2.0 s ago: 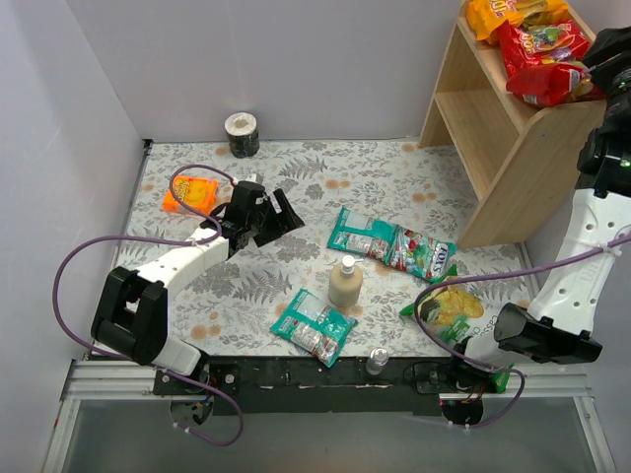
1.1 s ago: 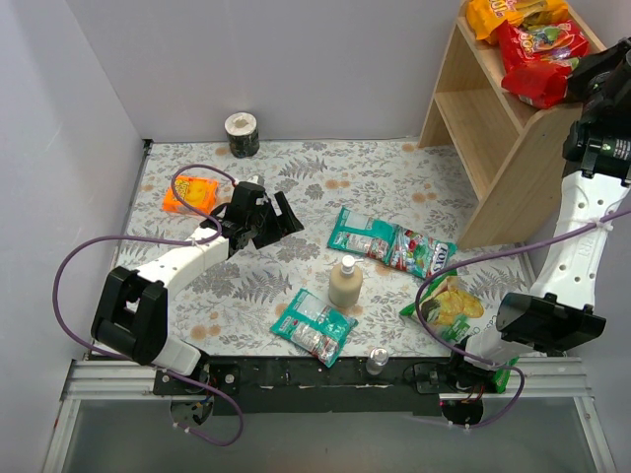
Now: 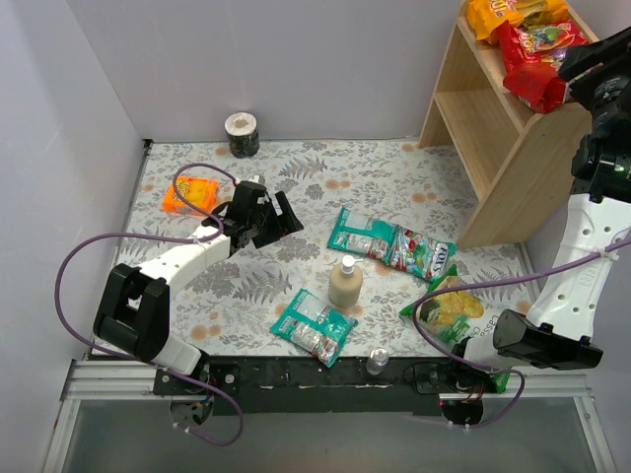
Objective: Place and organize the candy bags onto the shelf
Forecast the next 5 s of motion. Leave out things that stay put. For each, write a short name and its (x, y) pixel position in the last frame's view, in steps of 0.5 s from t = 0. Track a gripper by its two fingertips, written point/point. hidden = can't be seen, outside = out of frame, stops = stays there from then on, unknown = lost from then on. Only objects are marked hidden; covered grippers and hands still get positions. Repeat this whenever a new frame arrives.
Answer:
robot's right gripper: (574, 47)/(594, 65) (561, 55)/(570, 64) (564, 53)/(567, 58) (563, 38)/(579, 60) (565, 27)/(593, 48) (395, 58)/(423, 50) (358, 165)/(386, 158) (371, 203)/(398, 196) (352, 198)/(376, 194) (373, 220)/(391, 221) (366, 222)/(382, 223)

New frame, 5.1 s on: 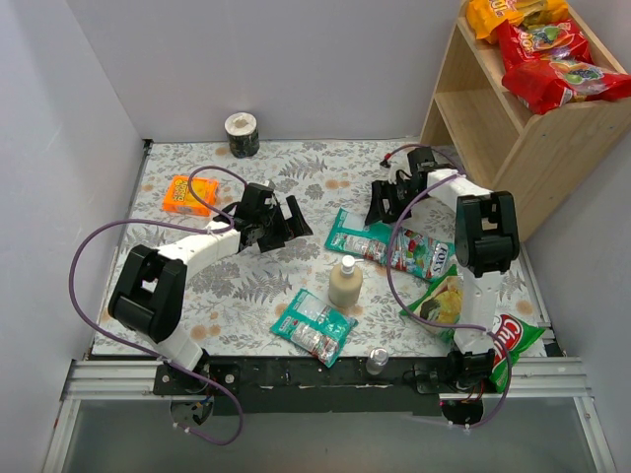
teal candy bag with white label: (360, 236) (360, 235) (364, 232) (381, 203) (402, 165) (419, 133) (403, 140) (386, 149) (377, 166) (376, 172) (390, 160)
robot's left gripper: (284, 244)/(312, 232) (283, 244)/(311, 233) (282, 243)/(311, 234) (280, 243)/(309, 234) (280, 242)/(309, 234) (280, 242)/(309, 234) (284, 235)/(313, 228) (321, 139)/(338, 145) (359, 159)/(362, 166) (370, 174)/(370, 175) (375, 165)/(376, 165)
robot's right gripper: (365, 224)/(382, 223) (361, 228)/(376, 222) (370, 223)/(374, 222) (383, 186)/(386, 186) (409, 137)/(413, 138) (438, 124)/(442, 125) (435, 121)/(438, 122) (400, 136)/(403, 135) (385, 158)/(388, 157) (389, 160)/(392, 158) (420, 123)/(452, 120)

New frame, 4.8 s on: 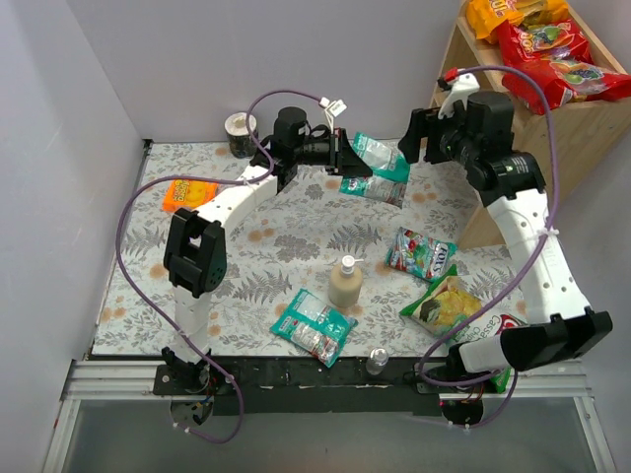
teal candy bag with white label: (376, 170) (418, 144) (452, 160) (464, 170) (466, 174) (466, 175) (466, 175) (467, 172) (475, 173) stops
robot's left gripper: (371, 172)/(372, 172) (422, 144)/(423, 144) (451, 165)/(452, 165) (463, 164)/(464, 164) (460, 178)/(464, 176) (453, 187)/(463, 185) (452, 179)/(460, 178) (459, 171)/(460, 171) (467, 176)/(469, 176) (454, 179)/(466, 180) (436, 167)/(453, 168)
robot's right gripper: (399, 144)/(428, 138) (441, 133)/(473, 128) (439, 156)/(469, 151) (461, 163)/(491, 169) (470, 165)/(499, 173) (472, 163)/(501, 173) (471, 164)/(501, 174) (471, 166)/(500, 176) (471, 167)/(500, 177) (471, 168)/(504, 180) (468, 162)/(510, 174)

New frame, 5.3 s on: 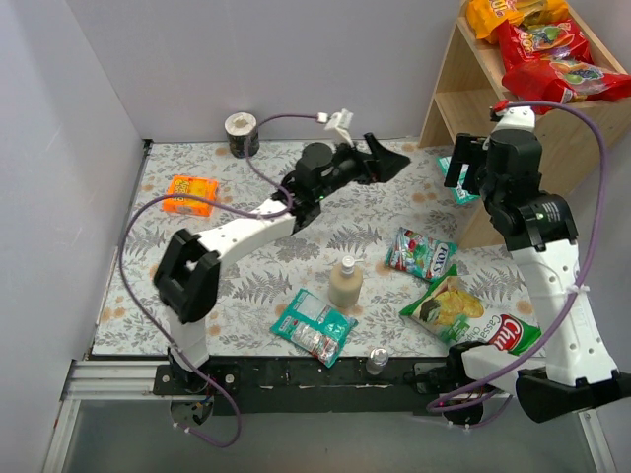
teal candy bag with white label: (473, 174) (473, 174) (473, 174) (474, 174) (483, 166) (493, 161) (496, 167) stops
teal Fox's candy bag with fruit print: (421, 254) (421, 254) (421, 254) (421, 254) (421, 254) (421, 254) (421, 254) (421, 254) (421, 254) (420, 255) (406, 240)
robot's left gripper: (384, 158)/(409, 157) (263, 157)/(293, 145) (253, 162)/(282, 149) (254, 164)/(283, 151) (253, 173)/(277, 160) (258, 181)/(281, 168) (260, 185)/(282, 171) (260, 186)/(284, 171) (259, 186)/(284, 171) (264, 197)/(289, 183) (269, 198)/(295, 185)
robot's right gripper: (455, 166)/(495, 170) (416, 177)/(450, 163) (431, 200)/(451, 184) (457, 183)/(468, 175) (468, 167)/(468, 167) (487, 161)/(487, 161) (494, 165)/(494, 165) (475, 175)/(494, 168) (425, 169)/(447, 162) (420, 252)/(435, 248) (416, 267)/(429, 262)

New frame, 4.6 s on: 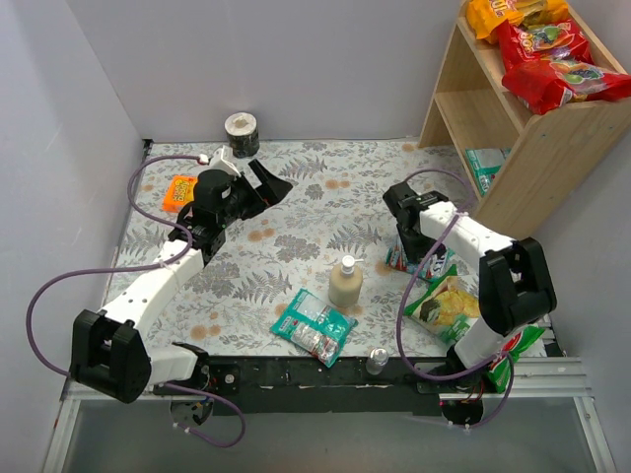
teal Fox's candy bag with fruit print: (420, 255) (404, 238) (389, 223) (383, 217) (378, 215) (375, 219) (358, 218) (357, 218) (354, 219) (355, 215) (372, 183)
robot's left gripper: (266, 198)/(291, 184) (269, 196)/(295, 182) (271, 192)/(297, 179) (273, 192)/(299, 179) (284, 216)/(308, 202) (293, 233)/(316, 221) (300, 232)/(322, 220) (271, 220)/(295, 204) (239, 232)/(261, 211) (237, 230)/(259, 208) (239, 227)/(261, 206)
robot's right gripper: (423, 262)/(438, 257) (413, 262)/(426, 257) (374, 230)/(385, 225) (403, 187)/(413, 187) (404, 198)/(408, 198) (400, 227)/(403, 227) (386, 233)/(397, 231) (344, 215)/(362, 203) (337, 233)/(349, 220) (349, 221)/(349, 221) (354, 193)/(354, 193)

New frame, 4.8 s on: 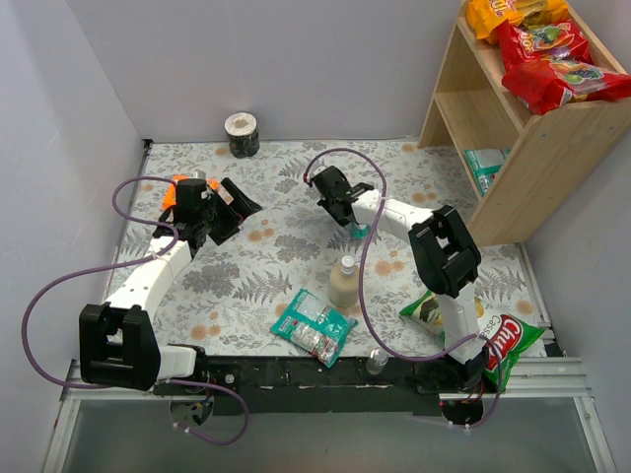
teal Fox's candy bag with fruit print: (356, 212) (391, 151) (437, 107) (475, 104) (478, 118) (484, 119) (487, 124) (488, 129) stops
robot's left gripper: (238, 228)/(260, 206) (241, 225)/(262, 204) (243, 223)/(264, 202) (248, 221)/(267, 200) (251, 223)/(270, 202) (252, 222)/(271, 201) (253, 224)/(273, 204) stops
robot's right gripper: (350, 214)/(350, 214) (372, 148)/(372, 148) (437, 100)/(437, 100) (467, 99)/(467, 99) (465, 116)/(465, 116) (463, 117)/(463, 117) (466, 124)/(466, 124) (468, 133)/(469, 132) (462, 132)/(471, 128) (453, 128)/(471, 121) (412, 132)/(433, 121)

